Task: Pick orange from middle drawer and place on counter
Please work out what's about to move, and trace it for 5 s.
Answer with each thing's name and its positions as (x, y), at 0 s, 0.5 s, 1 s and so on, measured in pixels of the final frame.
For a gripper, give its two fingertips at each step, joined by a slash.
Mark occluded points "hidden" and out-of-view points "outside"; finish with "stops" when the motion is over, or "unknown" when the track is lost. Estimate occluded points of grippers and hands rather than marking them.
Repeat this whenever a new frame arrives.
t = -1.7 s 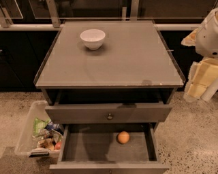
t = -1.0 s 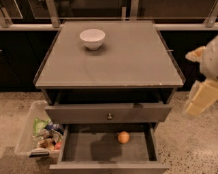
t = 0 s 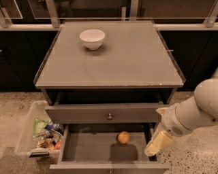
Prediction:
robot gripper: (146, 154)/(157, 110) (146, 155)/(157, 114) (145, 156)/(158, 118) (137, 155)/(150, 120) (135, 155)/(147, 121) (131, 153)/(146, 123) (128, 151)/(144, 125) (125, 149)/(142, 125) (124, 148)/(141, 126) (123, 149)/(142, 127) (119, 148)/(139, 127)

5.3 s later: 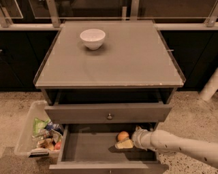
orange: (124, 137) (124, 137) (124, 137) (124, 137) (124, 137) (124, 136) (125, 136) (129, 134) (133, 132) (133, 136) (133, 139)
robot gripper: (116, 146)/(137, 127) (114, 146)/(134, 127) (113, 146)/(133, 128) (115, 144)/(131, 129) (116, 142)/(130, 130) (117, 141)/(129, 130) (118, 139)/(128, 130) (122, 138)/(132, 128) (126, 137)/(136, 126) (126, 140)/(136, 130) (127, 143)/(137, 133)

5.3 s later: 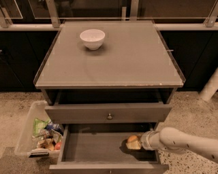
orange: (134, 141) (137, 143) (142, 141) (144, 137) (143, 132) (142, 128) (141, 120) (143, 112) (146, 105) (152, 91) (153, 85)
robot gripper: (127, 145)/(137, 135) (130, 146)/(141, 137) (133, 145)/(144, 134) (136, 142)/(147, 129) (135, 139)/(145, 124) (134, 136)/(143, 119) (133, 129)/(140, 110) (136, 123)/(143, 102) (138, 116)/(145, 94) (145, 103)/(152, 79) (145, 96)/(153, 73)

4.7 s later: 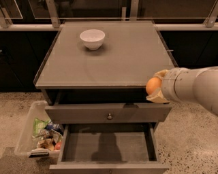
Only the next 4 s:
orange: (155, 86) (153, 84) (145, 75) (135, 61) (127, 54) (123, 56) (120, 58) stops
robot gripper: (147, 98)/(155, 74) (145, 95)/(152, 73) (138, 86)/(144, 64) (130, 73)/(133, 52) (122, 65)/(124, 46) (118, 65)/(120, 47) (114, 67)/(118, 49) stops

